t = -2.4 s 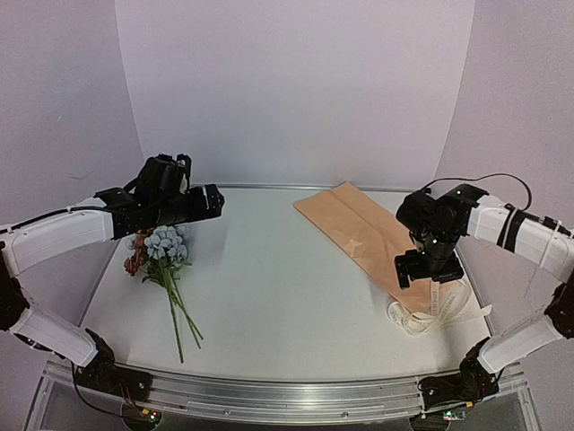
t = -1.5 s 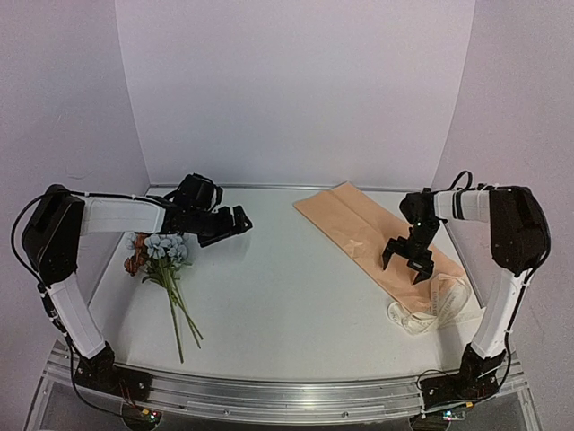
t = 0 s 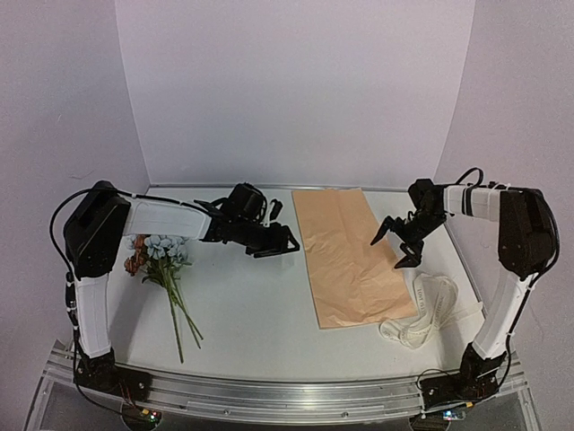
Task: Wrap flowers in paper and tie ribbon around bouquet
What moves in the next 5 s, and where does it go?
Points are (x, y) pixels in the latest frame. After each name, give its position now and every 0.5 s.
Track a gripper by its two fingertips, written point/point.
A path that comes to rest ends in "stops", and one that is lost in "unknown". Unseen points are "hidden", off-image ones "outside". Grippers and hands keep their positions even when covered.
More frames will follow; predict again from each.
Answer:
tan wrapping paper: (348, 259) (348, 259) (347, 258) (347, 257) (344, 259) (333, 265) (322, 271) (313, 274) (306, 275) (300, 276) (302, 275)
left gripper: (299, 250)/(299, 245) (312, 264)/(312, 260) (318, 273)/(319, 269) (314, 272)/(315, 269) (301, 267)/(302, 263) (275, 251)/(276, 247) (250, 235)/(250, 230) (233, 230)/(234, 226) (226, 241)/(227, 238) (220, 251)/(221, 249) (223, 249)/(224, 246)
right gripper: (371, 244)/(395, 268) (376, 237)/(395, 261) (380, 236)/(393, 255) (381, 237)/(388, 244) (365, 230)/(371, 232) (326, 229)/(337, 234) (286, 228)/(303, 236) (279, 236)/(302, 245) (315, 255)/(342, 263) (351, 274)/(383, 282) (366, 282)/(397, 293)

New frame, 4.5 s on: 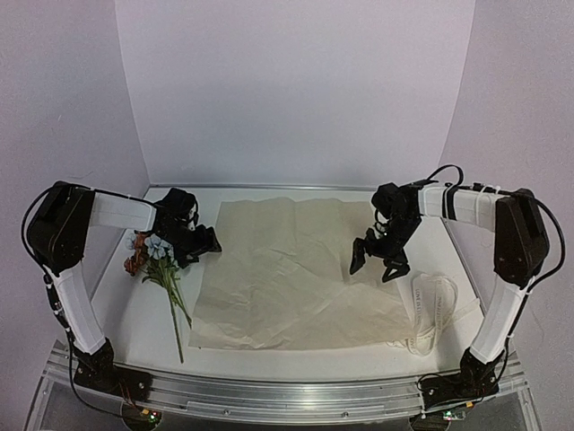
tan wrapping paper: (300, 276) (302, 275) (303, 274) (304, 272) (304, 270) (299, 267) (292, 263) (293, 264) (293, 265) (294, 268) (294, 271)
left gripper: (220, 251)/(221, 249) (223, 249)/(224, 246) (226, 245)/(228, 242) (231, 234)/(232, 230) (235, 222)/(237, 219) (244, 210)/(246, 207) (255, 198)/(257, 195) (252, 215)/(254, 211) (250, 231)/(252, 227) (250, 241)/(252, 238) (251, 249)/(253, 246)
right gripper: (351, 274)/(383, 282) (366, 282)/(397, 293) (378, 290)/(407, 302) (381, 300)/(399, 308) (385, 310)/(391, 314) (371, 313)/(374, 316) (348, 313)/(352, 317) (352, 298)/(362, 308) (355, 282)/(372, 299) (361, 287)/(373, 299) (367, 299)/(370, 302)

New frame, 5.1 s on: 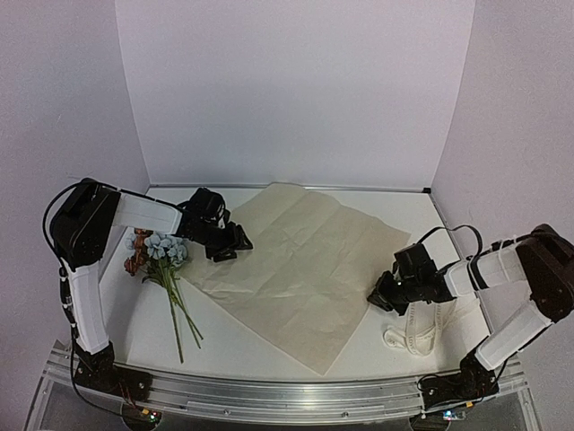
blue and orange flower bunch: (164, 272) (164, 272) (164, 272) (164, 272) (164, 272) (166, 267) (184, 227) (205, 200) (247, 210) (290, 220) (295, 222)
left gripper: (251, 249)/(253, 246) (216, 270)/(230, 261) (180, 291)/(207, 276) (156, 305)/(190, 287) (162, 299)/(185, 288) (172, 290)/(179, 288) (182, 255)/(189, 254) (199, 230)/(205, 229) (242, 232)/(249, 231) (286, 234)/(293, 233) (243, 262)/(256, 256)
right gripper: (367, 299)/(370, 302) (362, 304)/(365, 306) (357, 308)/(361, 311) (342, 315)/(346, 317) (319, 331)/(323, 333) (314, 331)/(318, 334) (310, 330)/(314, 333) (312, 327)/(318, 330) (338, 315)/(351, 321) (363, 302)/(384, 311) (362, 299)/(385, 307)

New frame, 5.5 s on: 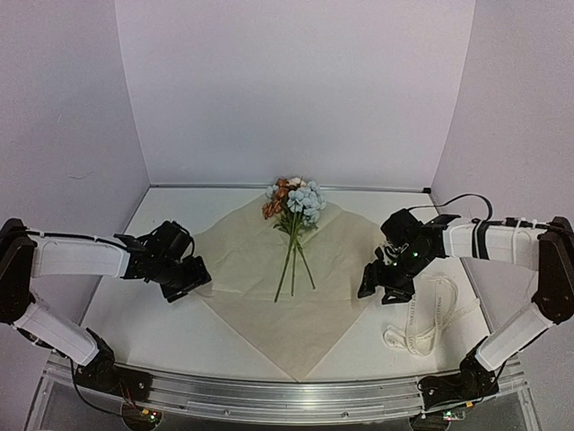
tan wrapping paper: (291, 274) (291, 274) (289, 274) (285, 275) (284, 276) (282, 277) (282, 274) (283, 270) (283, 267) stops
blue and orange flower bunch: (294, 223) (294, 223) (293, 224) (290, 226) (289, 227) (287, 229) stops
left gripper: (190, 292)/(211, 279) (204, 304)/(221, 289) (211, 303)/(215, 298) (206, 299)/(208, 296) (203, 298)/(205, 295) (199, 300)/(200, 297) (197, 291)/(201, 286) (195, 276)/(206, 268) (203, 274)/(215, 266) (221, 288)/(228, 282) (236, 299)/(239, 295)
right gripper: (358, 297)/(382, 304) (357, 305)/(379, 304) (339, 329)/(352, 335) (322, 353)/(330, 366) (290, 347)/(300, 376) (280, 342)/(286, 357) (280, 319)/(284, 324) (277, 282)/(281, 287) (276, 262)/(282, 269) (277, 261)/(286, 271) (282, 264)/(292, 277)

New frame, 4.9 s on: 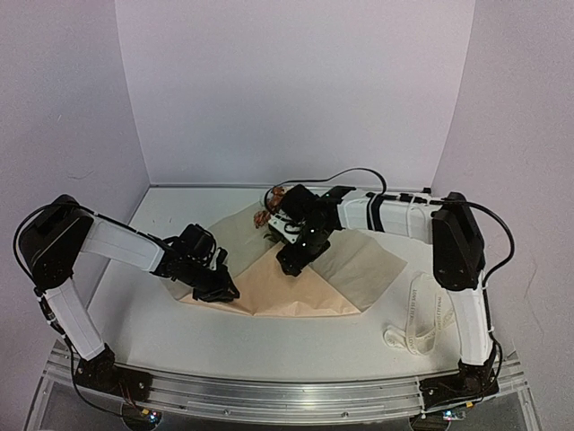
left gripper: (236, 299)/(239, 295) (236, 299)/(239, 295) (236, 299)/(239, 295) (243, 298)/(246, 295) (244, 305)/(247, 302) (231, 308)/(235, 305) (217, 297)/(222, 294) (205, 288)/(210, 285) (221, 301)/(226, 299) (237, 313)/(243, 312) (220, 312)/(225, 309)
right gripper: (278, 260)/(289, 273) (305, 291)/(312, 298) (324, 311)/(329, 314) (329, 311)/(335, 313) (333, 309)/(338, 312) (335, 310)/(340, 313) stops

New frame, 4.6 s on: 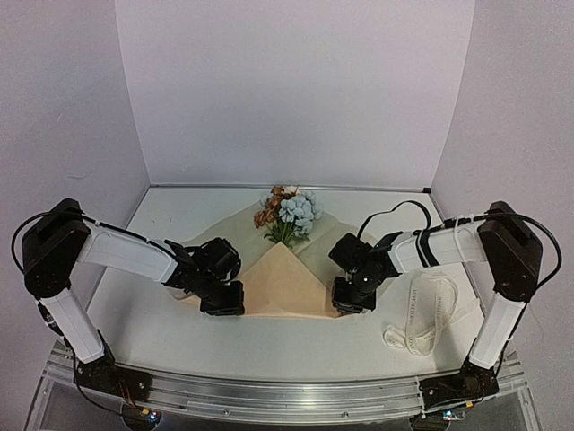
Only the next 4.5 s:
left gripper: (239, 314)/(244, 312) (217, 311)/(222, 309) (193, 307)/(197, 303) (179, 305)/(184, 302) (213, 280)/(217, 277) (274, 304)/(277, 300) (294, 314)/(297, 311) (298, 320)/(300, 316) (300, 321)/(303, 317) (309, 311)/(312, 307)
right gripper: (337, 311)/(343, 313) (337, 311)/(343, 313) (337, 311)/(343, 313) (336, 311)/(346, 315) (351, 316)/(365, 320) (355, 319)/(373, 327) (352, 315)/(369, 325) (348, 310)/(361, 320) (349, 311)/(354, 316) (357, 314)/(360, 318)

